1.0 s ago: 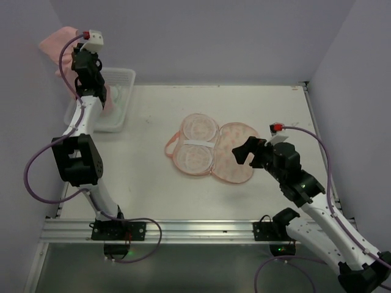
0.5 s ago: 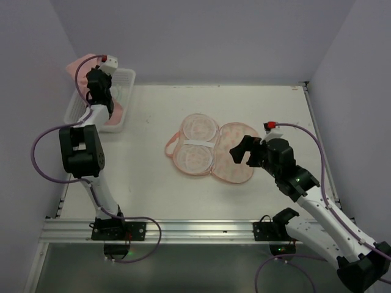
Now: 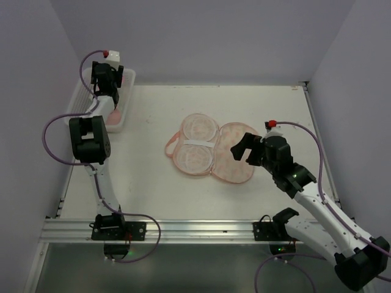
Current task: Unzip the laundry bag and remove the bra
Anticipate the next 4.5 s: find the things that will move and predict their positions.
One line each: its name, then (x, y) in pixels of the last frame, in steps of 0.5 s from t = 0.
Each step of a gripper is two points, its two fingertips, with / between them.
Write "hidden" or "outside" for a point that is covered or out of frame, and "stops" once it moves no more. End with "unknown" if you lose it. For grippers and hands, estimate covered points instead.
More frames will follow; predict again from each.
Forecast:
peach patterned laundry bag: (213, 149) (213, 149) (212, 148) (212, 147) (219, 144) (225, 142) stops
robot's left gripper: (96, 74)/(113, 76) (133, 69)/(155, 70) (149, 126)/(169, 127) (145, 128)/(165, 129) (141, 127)/(162, 127) (126, 127)/(149, 126) (117, 138)/(140, 135) (105, 141)/(129, 136) (80, 148)/(107, 142) (79, 154)/(105, 148)
robot's right gripper: (233, 148)/(251, 152) (251, 148)/(267, 162) (243, 154)/(256, 165) (247, 158)/(247, 158) (258, 127)/(258, 127) (225, 132)/(225, 132) (203, 148)/(210, 150) (224, 117)/(242, 118) (283, 138)/(305, 141) (287, 154)/(308, 157)

